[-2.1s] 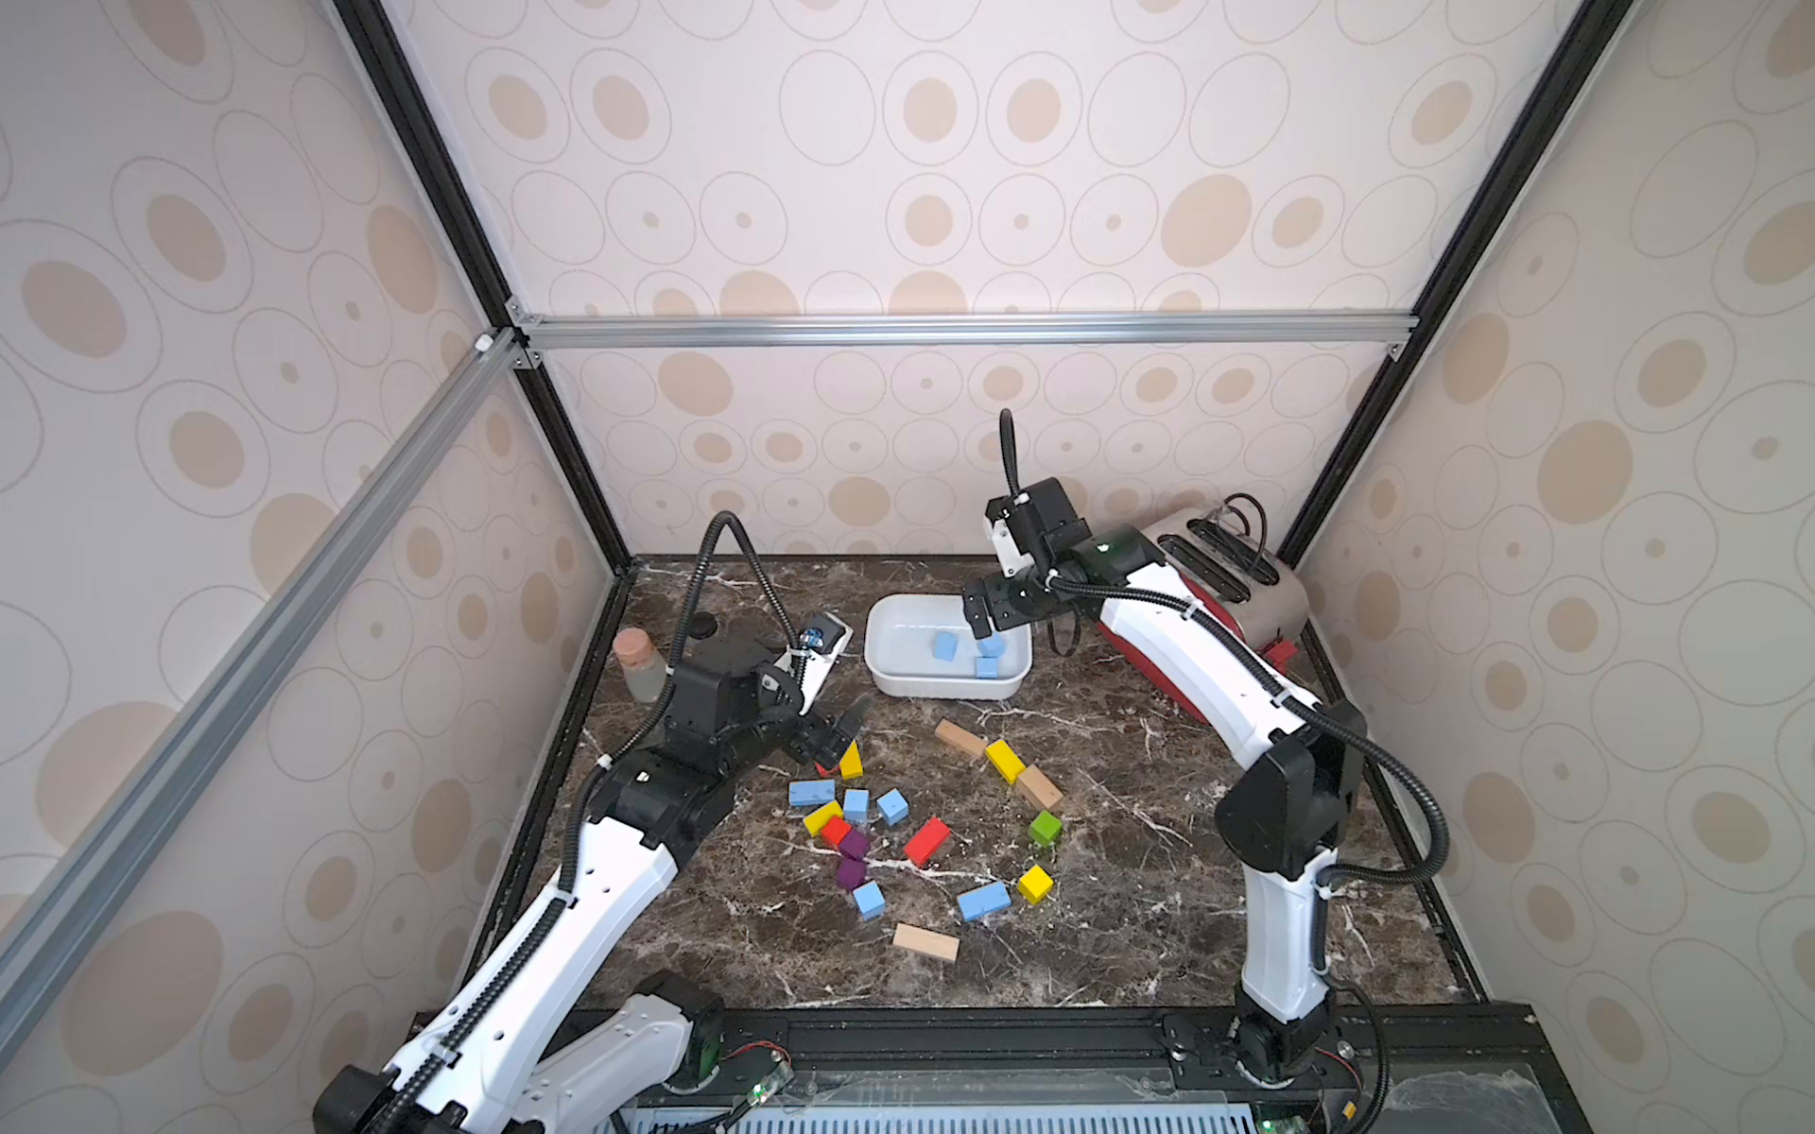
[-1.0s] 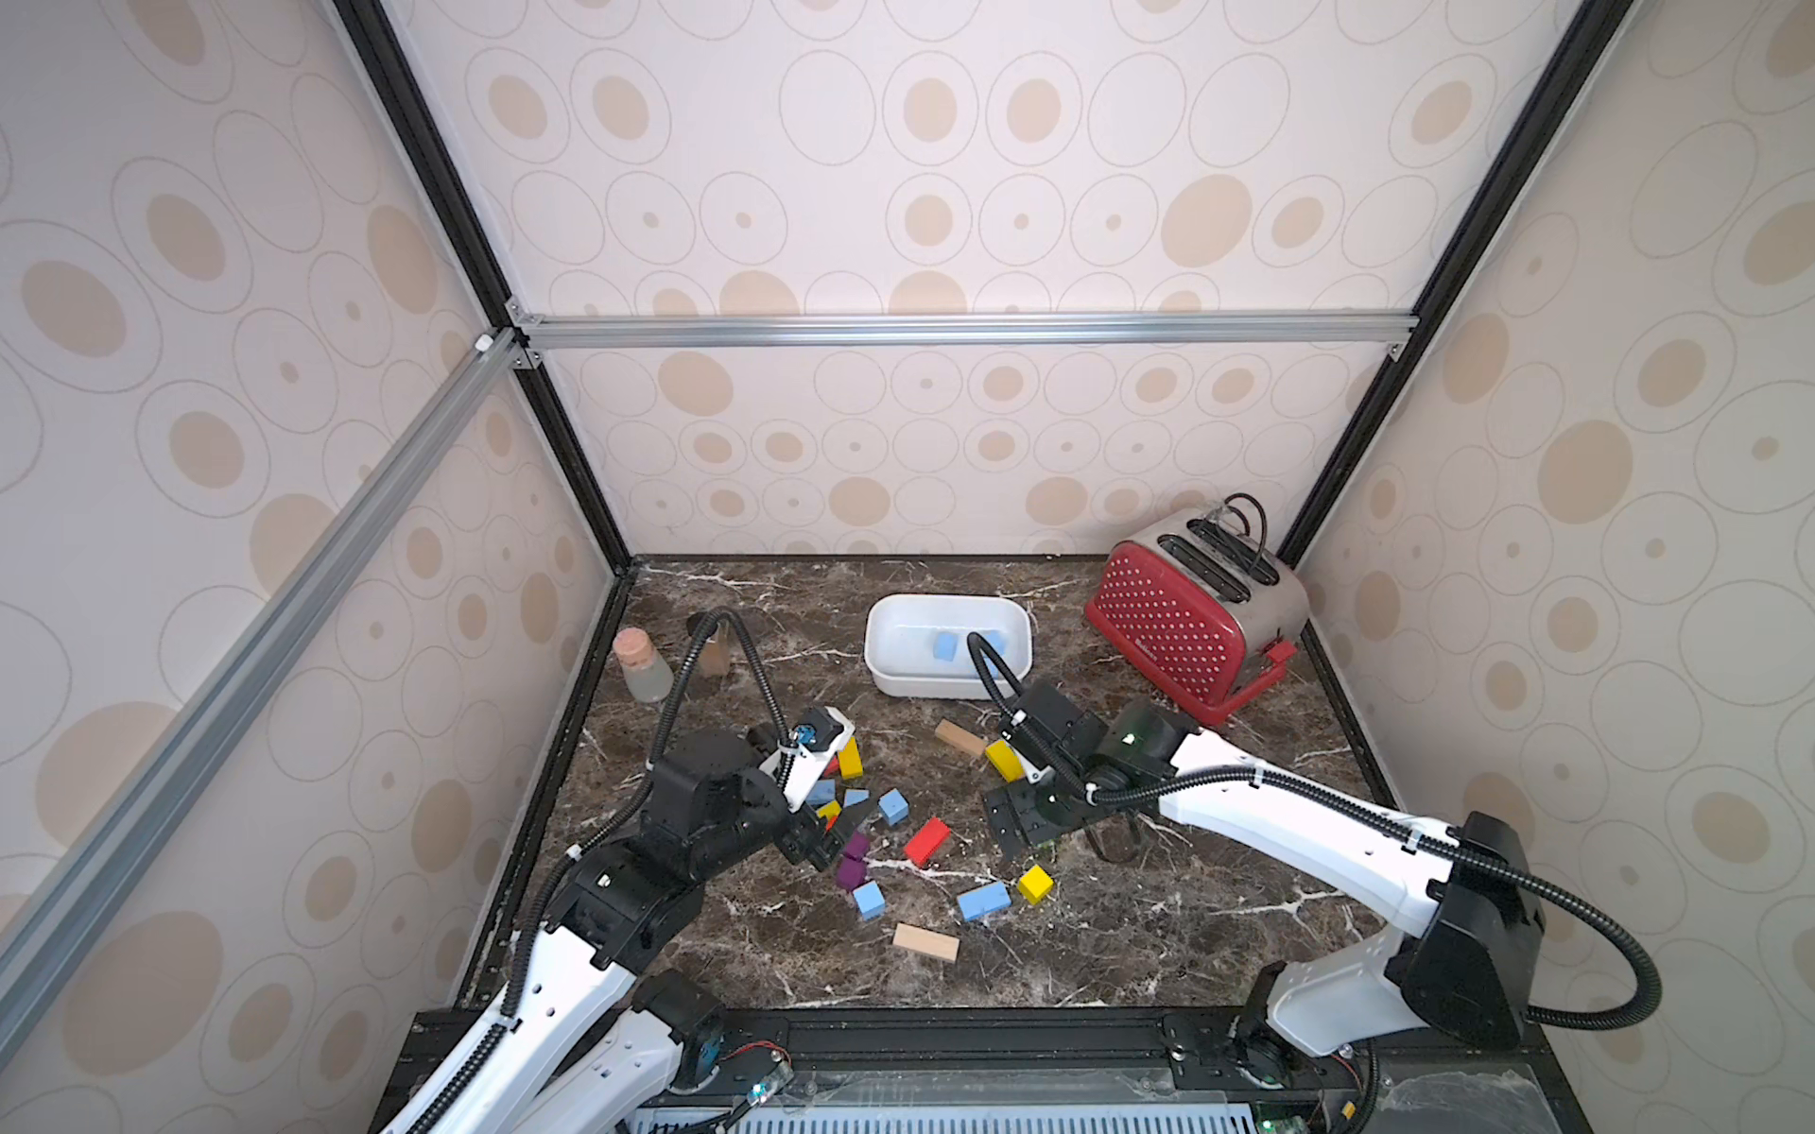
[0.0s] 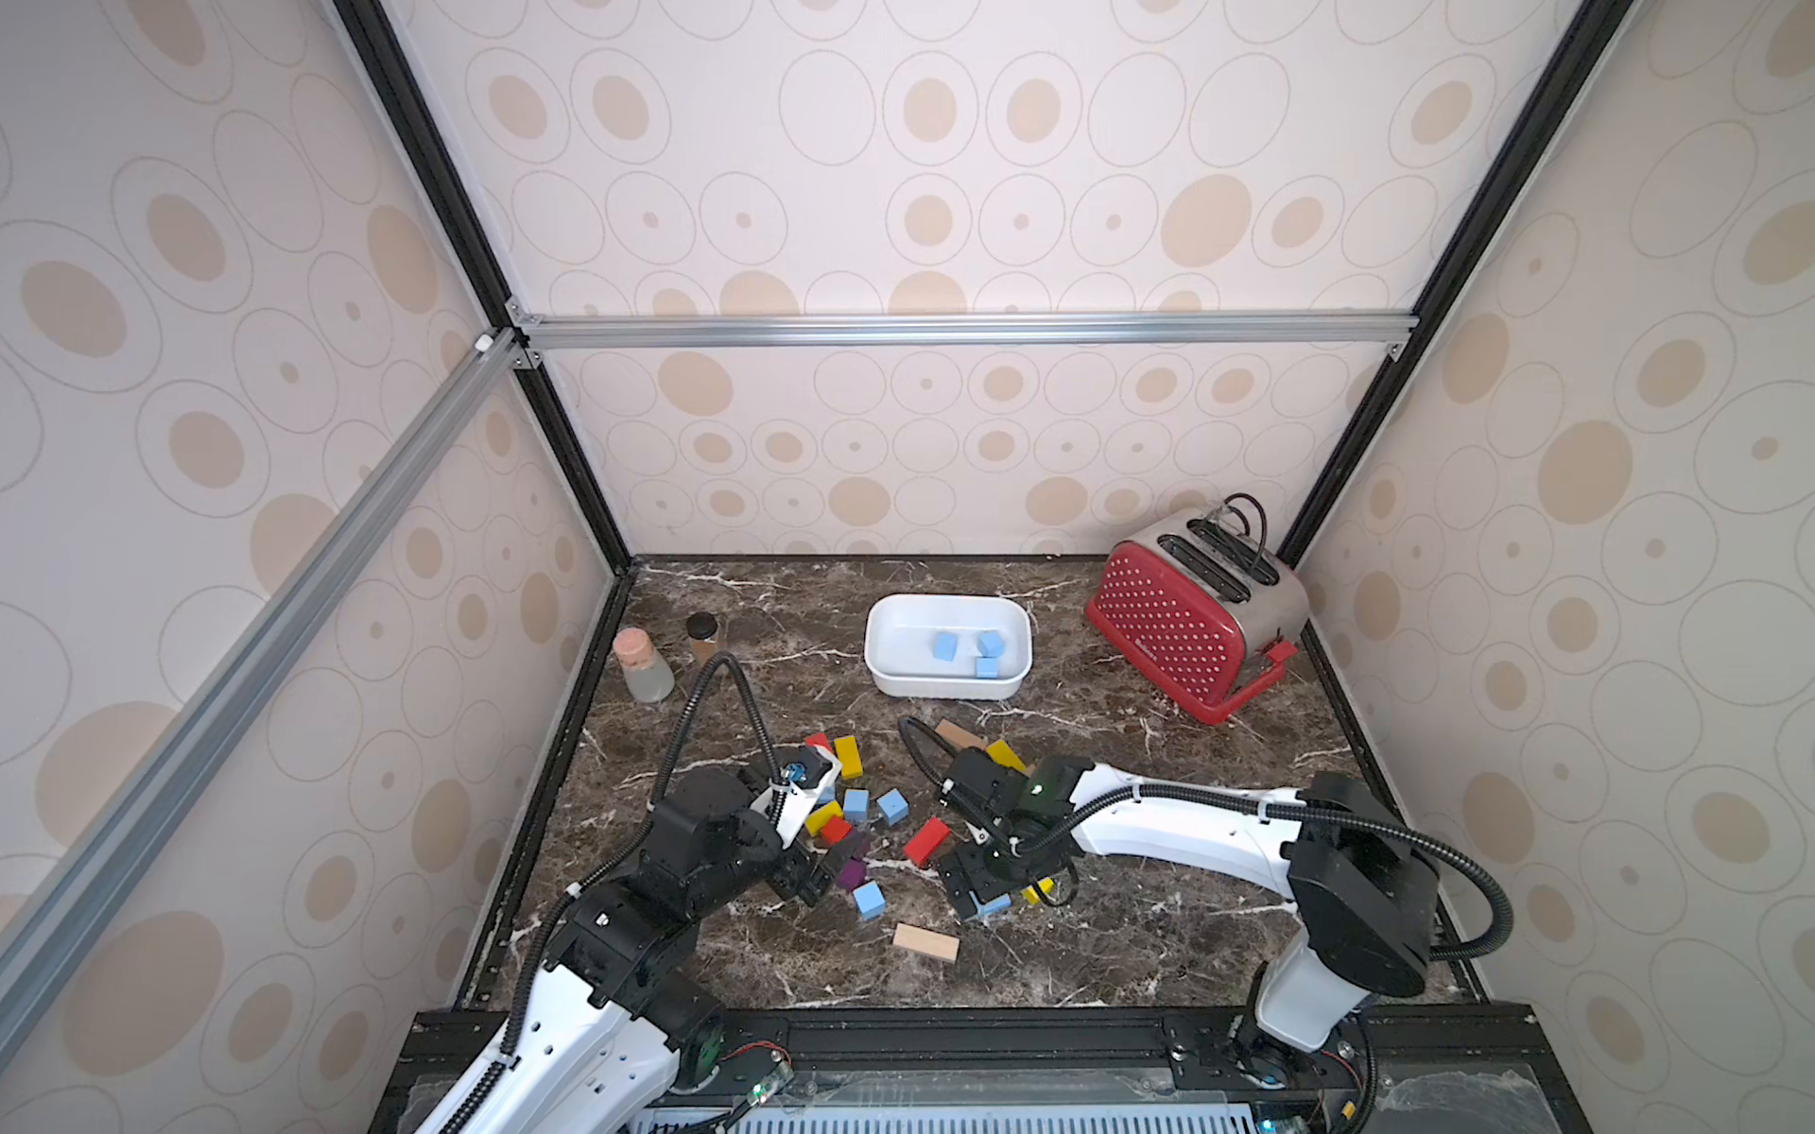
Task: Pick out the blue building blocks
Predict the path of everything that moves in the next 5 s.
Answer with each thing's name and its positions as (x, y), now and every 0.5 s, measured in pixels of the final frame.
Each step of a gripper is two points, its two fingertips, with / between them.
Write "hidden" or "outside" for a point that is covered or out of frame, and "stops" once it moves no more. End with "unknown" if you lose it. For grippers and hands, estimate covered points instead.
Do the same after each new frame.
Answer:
robot's left gripper: (806, 783)/(863, 836) (797, 781)/(857, 834) (799, 784)/(858, 836) (801, 782)/(860, 833) (801, 776)/(861, 826) (797, 758)/(859, 807) (791, 733)/(857, 780) (778, 710)/(848, 752) (782, 691)/(851, 727) (798, 677)/(866, 710) (808, 685)/(873, 716)
robot's right gripper: (954, 900)/(1017, 869) (950, 911)/(1013, 879) (959, 910)/(1013, 886) (966, 908)/(1016, 887) (971, 906)/(1010, 889) (956, 880)/(995, 862) (936, 809)/(974, 792) (942, 735)/(979, 719) (934, 667)/(970, 654) (944, 629)/(978, 621) (953, 624)/(987, 617)

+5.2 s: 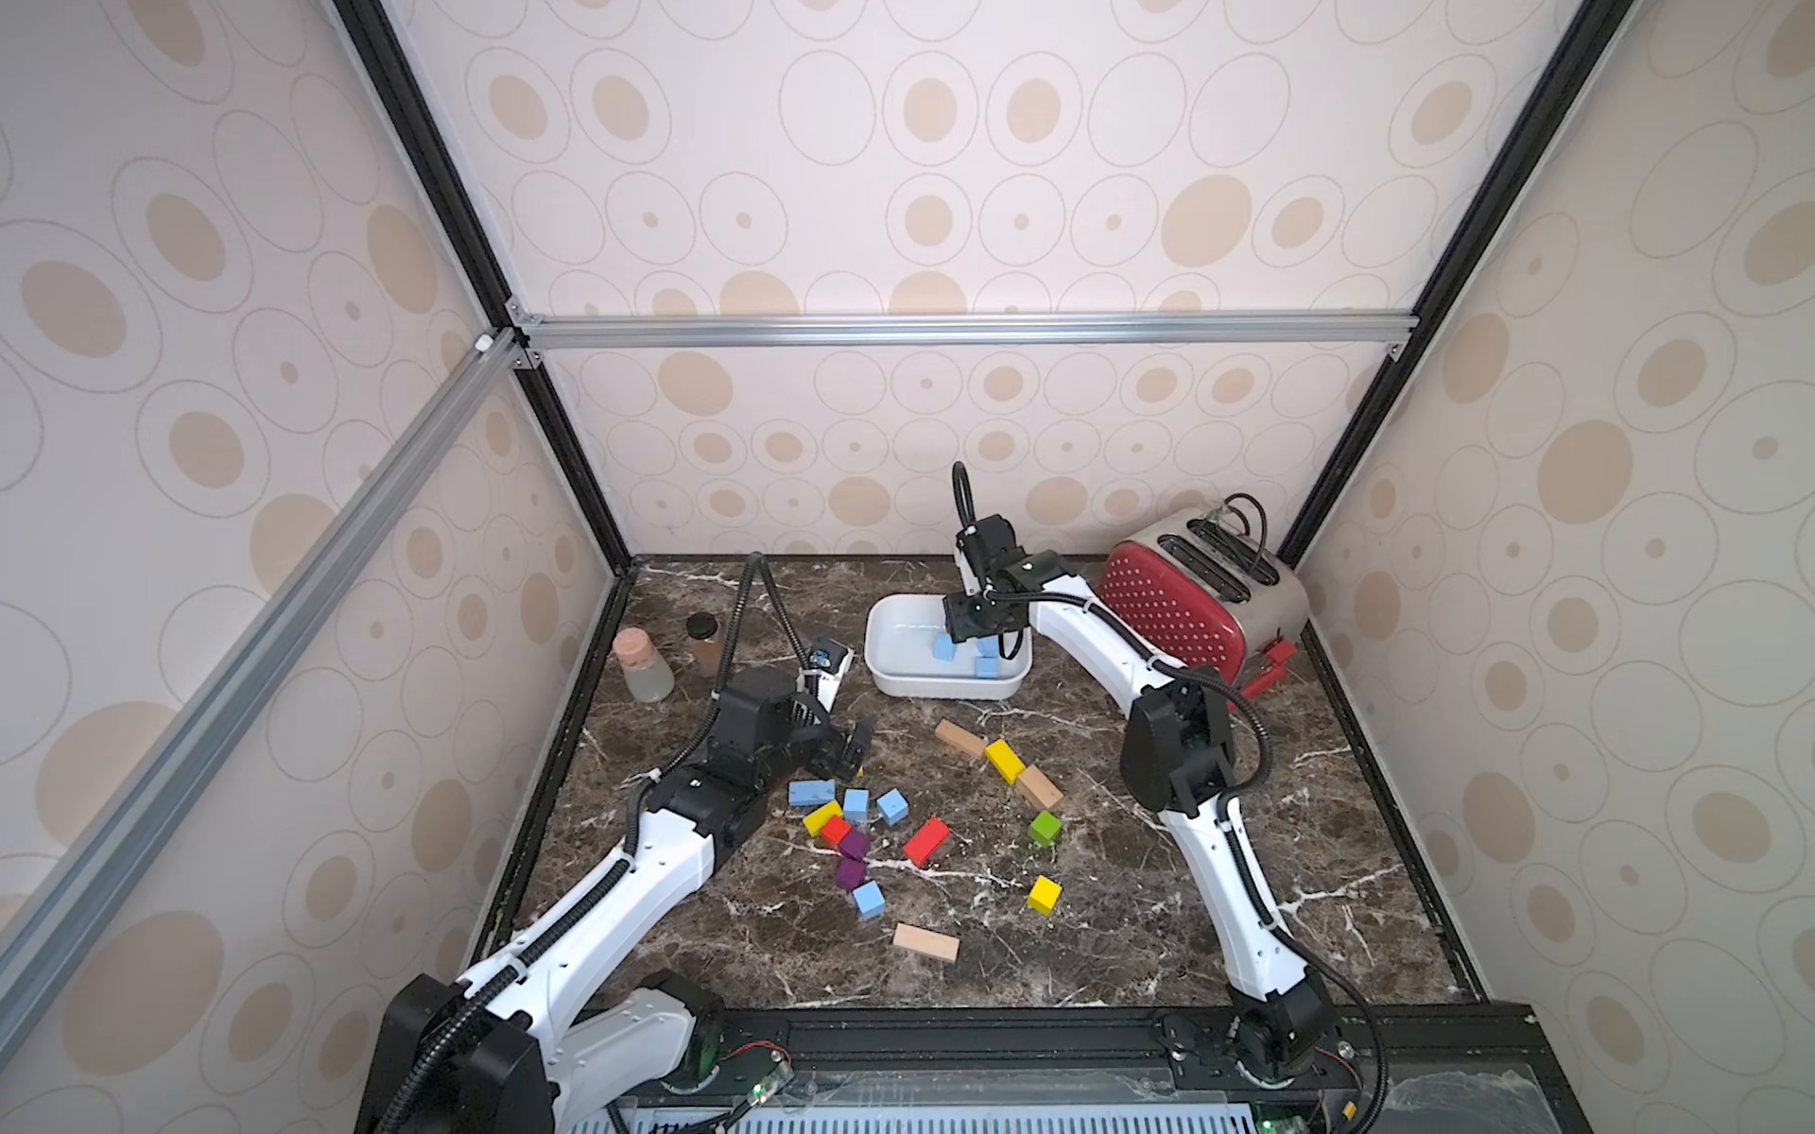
robot's left gripper: (808, 687)/(873, 718) (806, 694)/(871, 723) (809, 700)/(873, 730) (810, 698)/(873, 728) (805, 697)/(869, 727) (797, 689)/(864, 718) (773, 645)/(849, 667) (764, 677)/(845, 694) (816, 739)/(895, 759) (823, 824)/(901, 820) (829, 877)/(904, 857)
robot's right gripper: (949, 625)/(982, 619) (945, 620)/(978, 615) (945, 626)/(977, 624) (944, 628)/(976, 626) (935, 634)/(974, 633) (922, 625)/(973, 625) (930, 594)/(985, 590) (952, 621)/(1007, 610) (979, 732)/(1030, 706) (997, 845)/(1045, 810) (1012, 886)/(1059, 852)

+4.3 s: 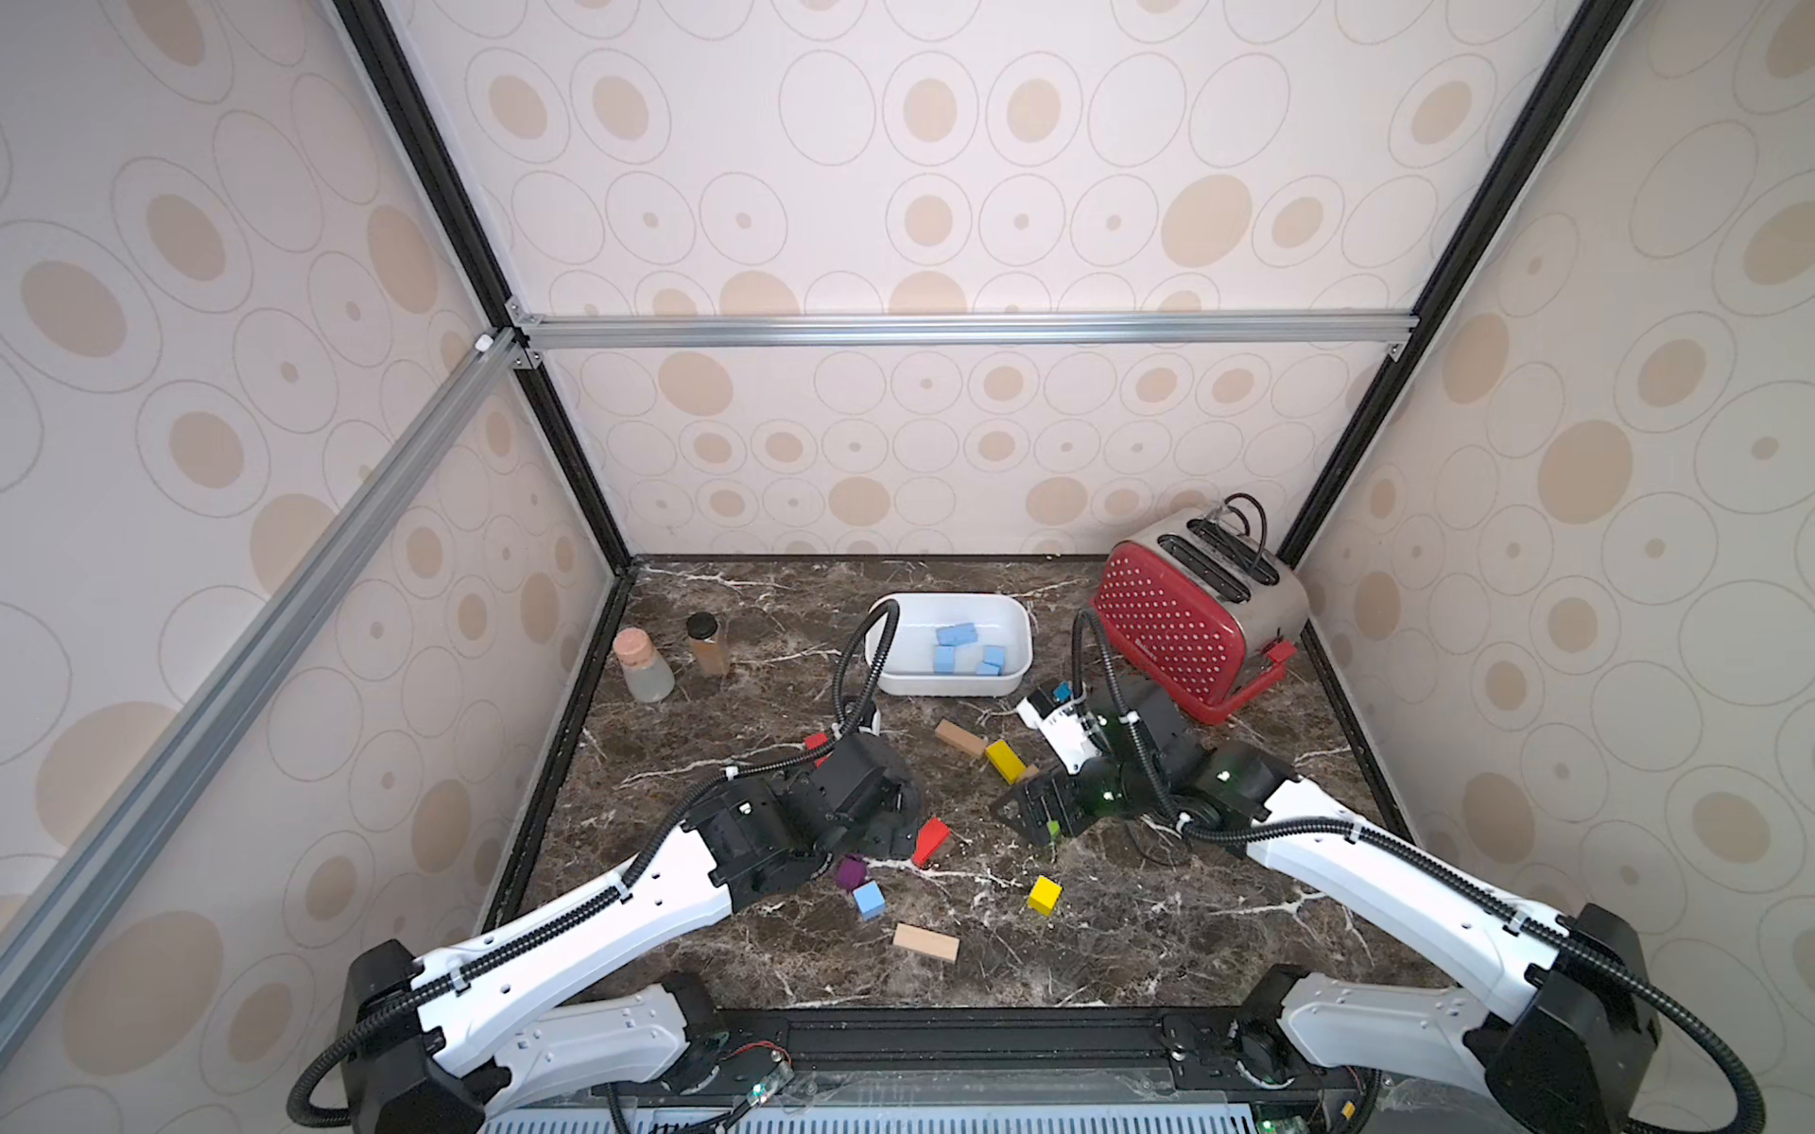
robot's left gripper: (832, 792)/(911, 800) (827, 861)/(903, 844) (826, 901)/(897, 875) (843, 909)/(903, 885) (855, 909)/(901, 888) (860, 906)/(897, 891) (862, 907)/(897, 893) (861, 907)/(893, 897) (863, 910)/(890, 901) (864, 909)/(885, 902) (866, 873)/(887, 867)
robot's right gripper: (993, 808)/(1041, 775) (1009, 872)/(1056, 838) (1015, 897)/(1063, 865) (1012, 902)/(1059, 869) (1007, 904)/(1051, 870) (1003, 903)/(1045, 868) (1002, 905)/(1045, 870) (1002, 905)/(1044, 871) (1001, 905)/(1044, 870) (1001, 904)/(1044, 869) (994, 890)/(1037, 854)

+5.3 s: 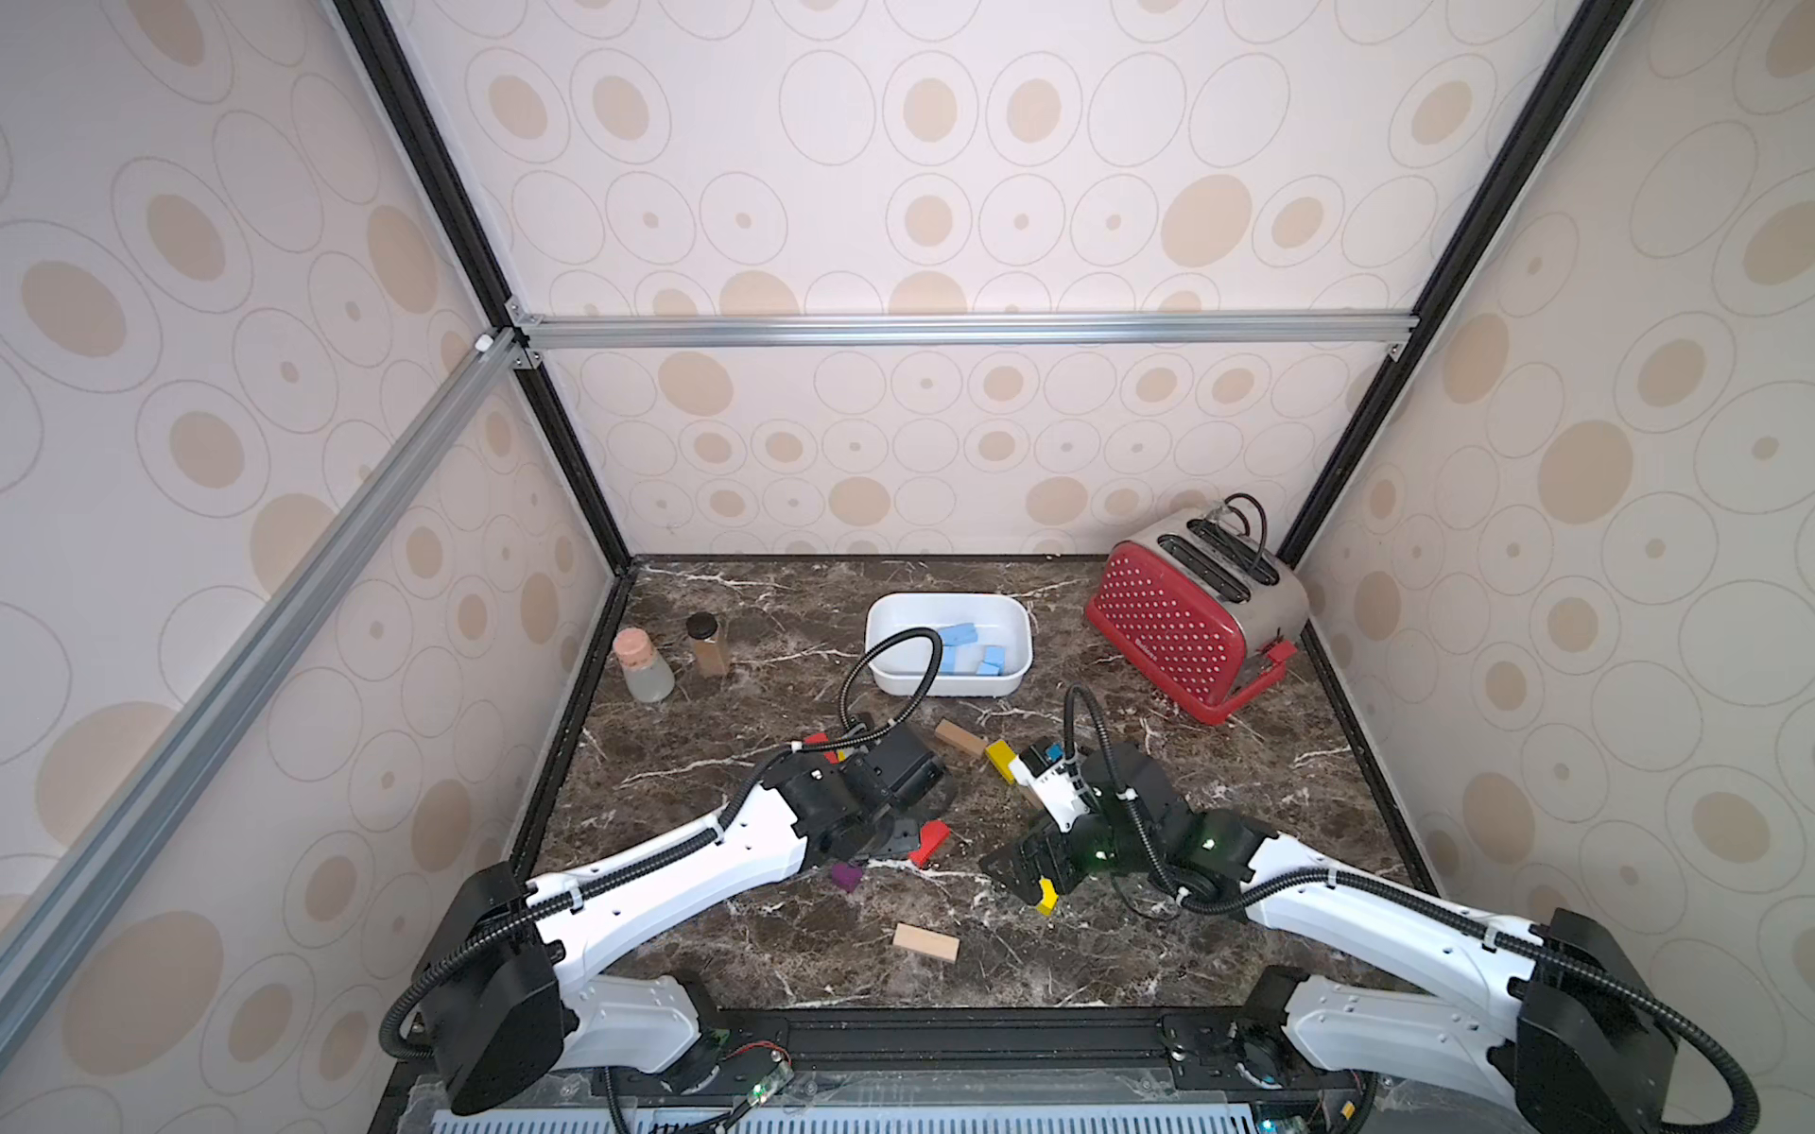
robot's left gripper: (872, 827)/(894, 822) (846, 752)/(868, 747) (852, 677)/(873, 673) (872, 637)/(892, 635) (886, 618)/(904, 618) (892, 620)/(909, 621) (889, 624)/(906, 626) (891, 623)/(907, 625) (891, 628)/(917, 630) (892, 631)/(926, 632) (873, 590)/(934, 588)
robot's right gripper: (983, 865)/(1026, 827) (974, 821)/(1018, 784) (969, 754)/(1015, 731) (966, 703)/(1011, 692) (967, 682)/(1012, 675) (966, 681)/(1008, 674) (960, 685)/(1000, 677) (960, 693)/(1000, 685) (961, 697)/(1001, 689) (965, 698)/(1005, 689) (975, 700)/(1017, 689)

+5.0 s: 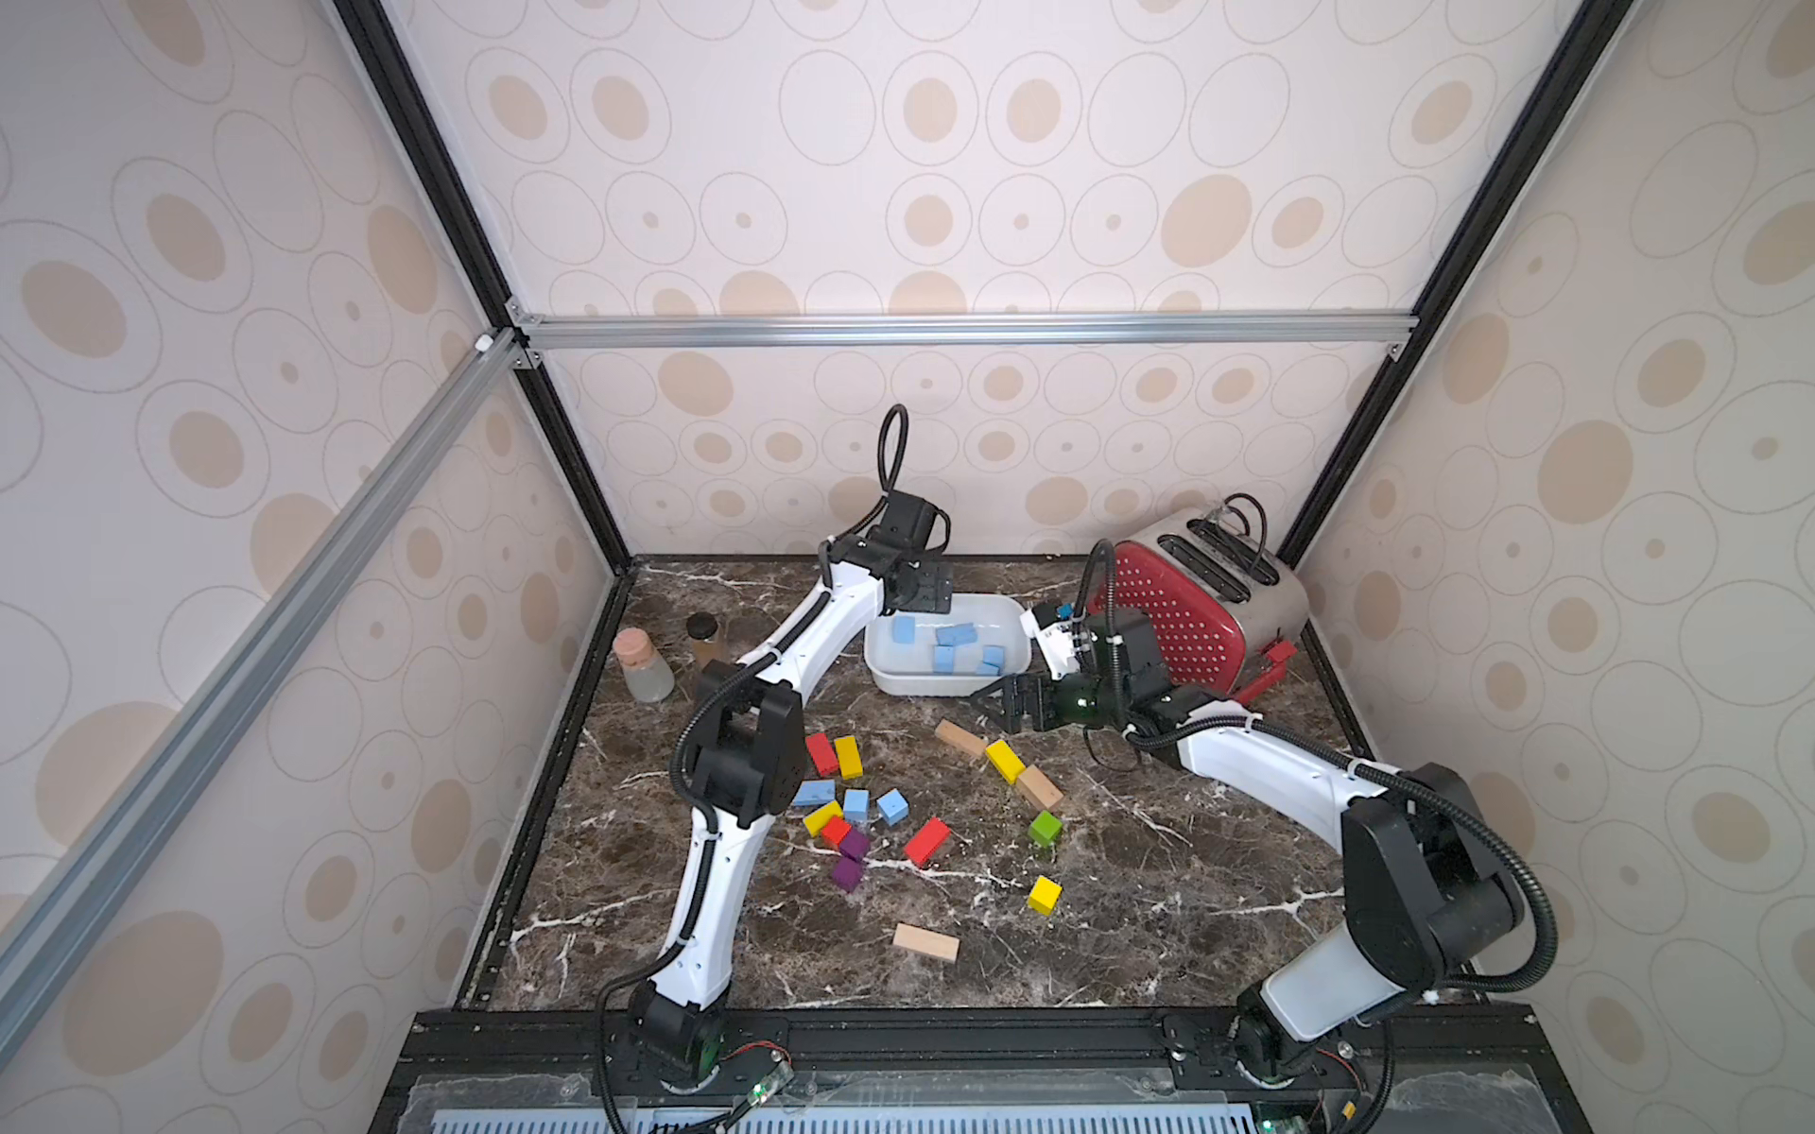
robot's left gripper: (874, 593)/(935, 592) (840, 579)/(909, 577) (788, 622)/(864, 621) (751, 704)/(830, 702) (744, 771)/(821, 767) (761, 786)/(835, 782) (776, 797)/(846, 795) (776, 787)/(846, 784) (769, 781)/(839, 777) (773, 783)/(840, 777) (783, 790)/(844, 783)
robot's right gripper: (974, 699)/(1015, 688) (981, 711)/(1026, 695) (968, 742)/(1012, 719) (959, 765)/(1003, 734) (949, 804)/(994, 769) (939, 814)/(985, 782) (933, 815)/(979, 786) stops

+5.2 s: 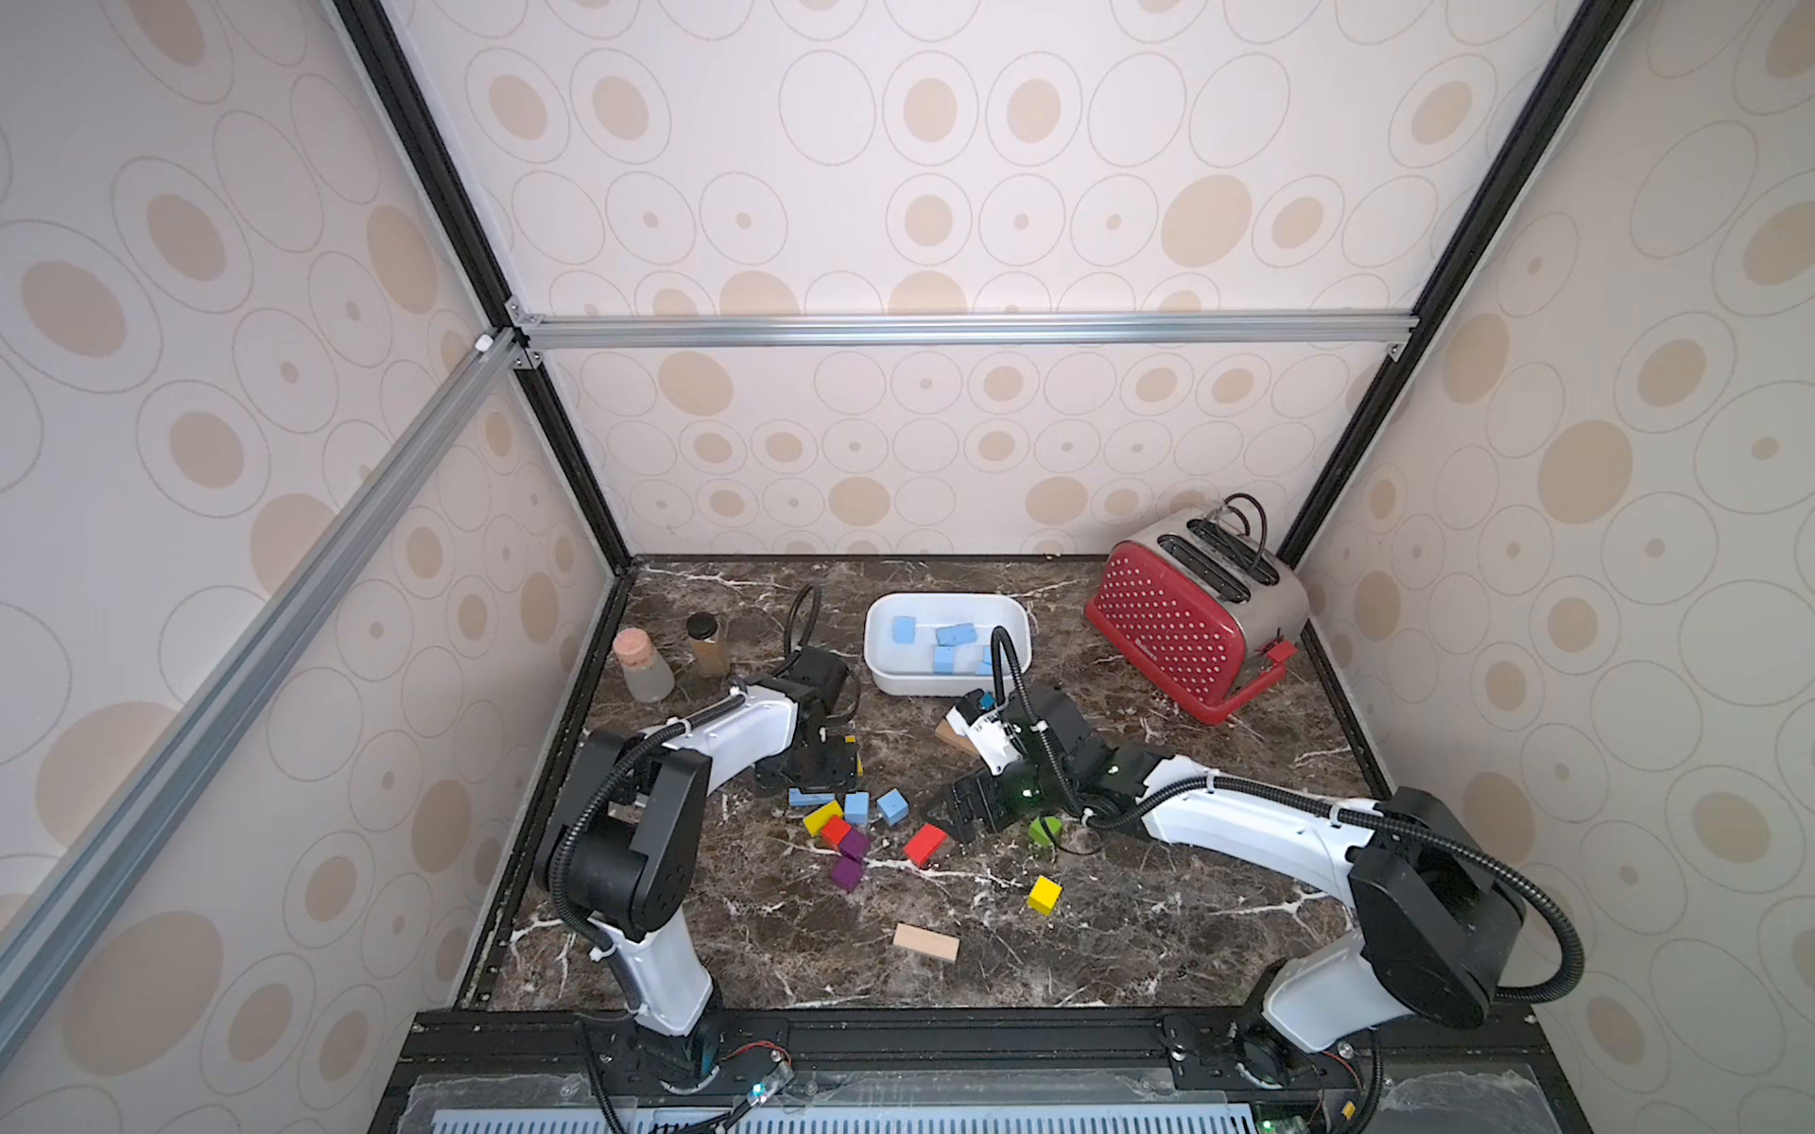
robot's left gripper: (786, 791)/(843, 784) (788, 798)/(842, 788) (789, 797)/(836, 786) (792, 796)/(832, 786) (791, 797)/(830, 787) (783, 744)/(824, 736) (784, 681)/(828, 675) (809, 634)/(852, 632) (861, 622)/(902, 624) (889, 630)/(927, 633) (897, 640)/(933, 641)
robot's right gripper: (924, 814)/(969, 786) (924, 814)/(969, 786) (923, 812)/(968, 784) (922, 811)/(967, 782) (922, 810)/(967, 782) (933, 772)/(980, 747) (953, 733)/(1004, 711) (992, 697)/(1046, 682) (1003, 688)/(1058, 676) stops

